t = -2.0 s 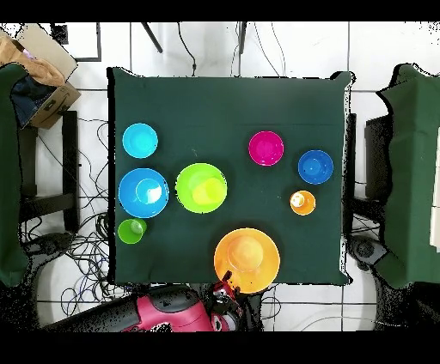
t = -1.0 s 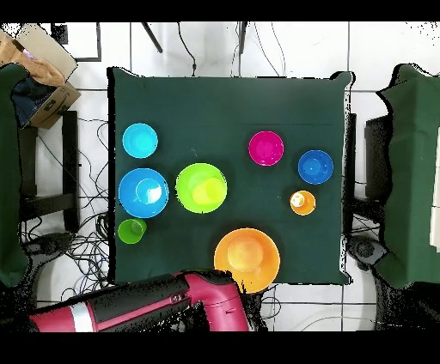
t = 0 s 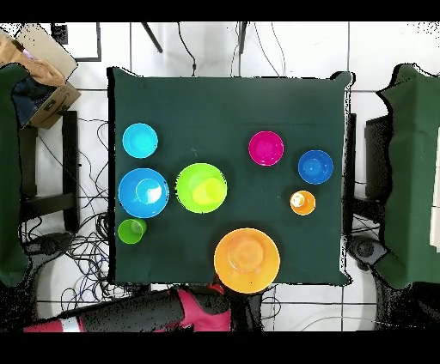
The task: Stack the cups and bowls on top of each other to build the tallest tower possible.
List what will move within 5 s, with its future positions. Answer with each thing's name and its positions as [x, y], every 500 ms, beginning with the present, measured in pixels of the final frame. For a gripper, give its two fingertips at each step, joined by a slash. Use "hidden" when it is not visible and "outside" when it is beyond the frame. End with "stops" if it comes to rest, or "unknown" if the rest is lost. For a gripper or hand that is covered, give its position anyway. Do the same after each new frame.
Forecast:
gripper: [212, 288]/[214, 277] [203, 289]/[203, 279] [205, 288]/[205, 277] [214, 294]/[215, 282] [222, 292]/[224, 281] [228, 287]/[230, 276] [226, 272]/[227, 262] [228, 267]/[229, 257] [232, 265]/[232, 256] [225, 285]/[222, 274] [222, 313]/[218, 299]

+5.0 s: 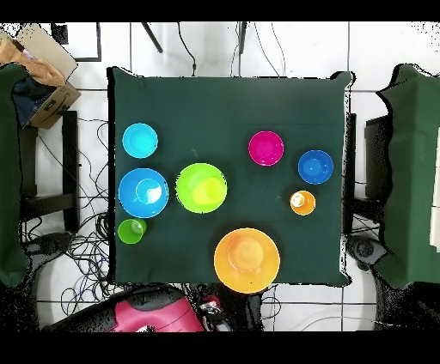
gripper: [222, 310]/[217, 296] [219, 310]/[217, 296] [219, 303]/[219, 289] [186, 310]/[197, 300] [158, 315]/[173, 310] [165, 297]/[179, 293] [175, 291]/[189, 286] [178, 287]/[192, 283] [176, 285]/[189, 282] [186, 280]/[199, 276] [190, 278]/[203, 273]

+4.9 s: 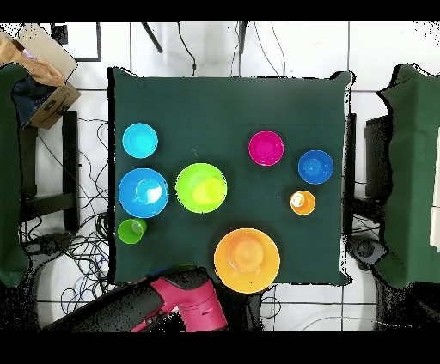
gripper: [190, 278]/[203, 273] [190, 275]/[203, 270] [198, 265]/[211, 260] [205, 261]/[218, 256] [209, 259]/[221, 253] [220, 252]/[232, 246] [217, 243]/[229, 237] [212, 242]/[223, 236] [211, 242]/[222, 236] [212, 242]/[224, 236] [216, 245]/[226, 239]

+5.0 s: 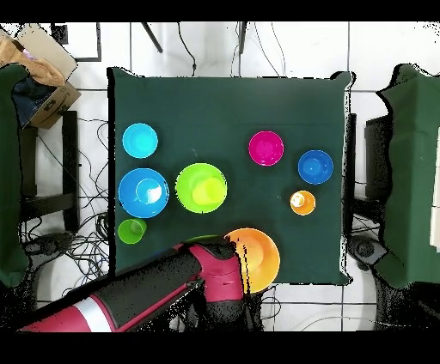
large orange bowl: [247, 260] [247, 262] [243, 265] [239, 264] [238, 263] [243, 267] [251, 268] stops
gripper: [215, 245]/[226, 239] [222, 244]/[233, 238] [224, 238]/[235, 234] [228, 241]/[239, 238] [229, 243]/[240, 240] [230, 250]/[240, 245] [226, 257]/[235, 248] [222, 256]/[232, 247] [220, 253]/[230, 245] [214, 256]/[225, 249] [197, 262]/[209, 255]

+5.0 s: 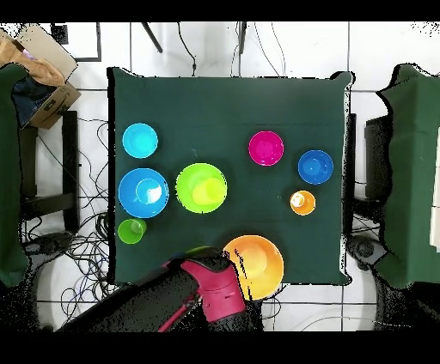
gripper: [198, 262]/[210, 255] [184, 265]/[196, 258] [180, 257]/[193, 251] [188, 255]/[201, 250] [194, 254]/[206, 248] [210, 253]/[222, 246] [219, 251]/[231, 244] [223, 245]/[235, 238] [225, 247]/[236, 240] [225, 249]/[236, 242] [215, 249]/[225, 241]

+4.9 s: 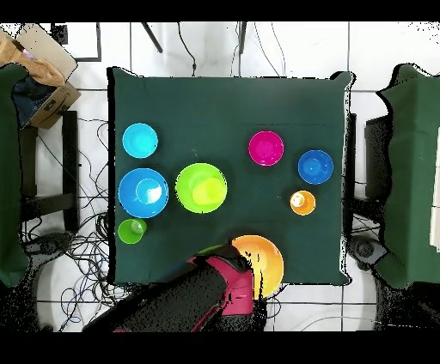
gripper: [217, 249]/[227, 241] [204, 249]/[214, 240] [209, 244]/[220, 237] [223, 234]/[234, 228] [227, 236]/[235, 229] [231, 238]/[239, 231] [237, 240]/[244, 233] [235, 241]/[241, 232] [226, 241]/[230, 231] [219, 239]/[223, 229] [215, 233]/[215, 233]

